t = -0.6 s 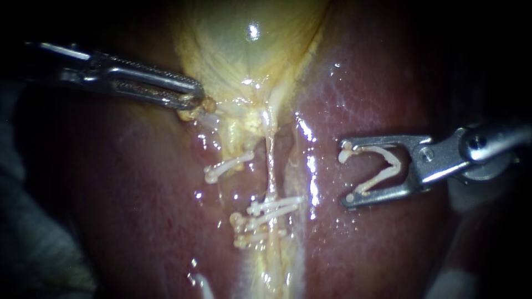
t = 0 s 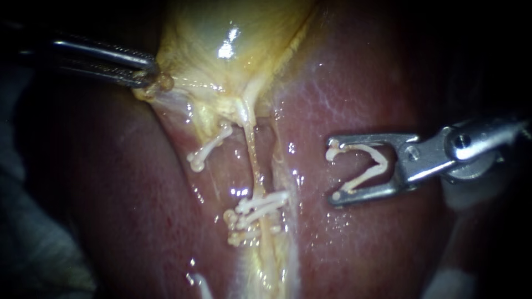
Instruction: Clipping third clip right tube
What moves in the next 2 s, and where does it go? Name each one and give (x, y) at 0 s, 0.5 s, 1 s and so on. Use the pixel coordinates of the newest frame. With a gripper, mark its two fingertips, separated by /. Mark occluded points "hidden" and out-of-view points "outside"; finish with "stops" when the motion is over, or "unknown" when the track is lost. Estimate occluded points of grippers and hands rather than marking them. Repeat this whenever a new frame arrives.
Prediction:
white surgical clip: (357, 166) (315, 153) (277, 151) (264, 153) (254, 154)
right gripper: (327, 141)/(329, 199) (288, 134)/(285, 183) (254, 134)/(247, 174) (239, 139)/(234, 177) (227, 143)/(223, 179)

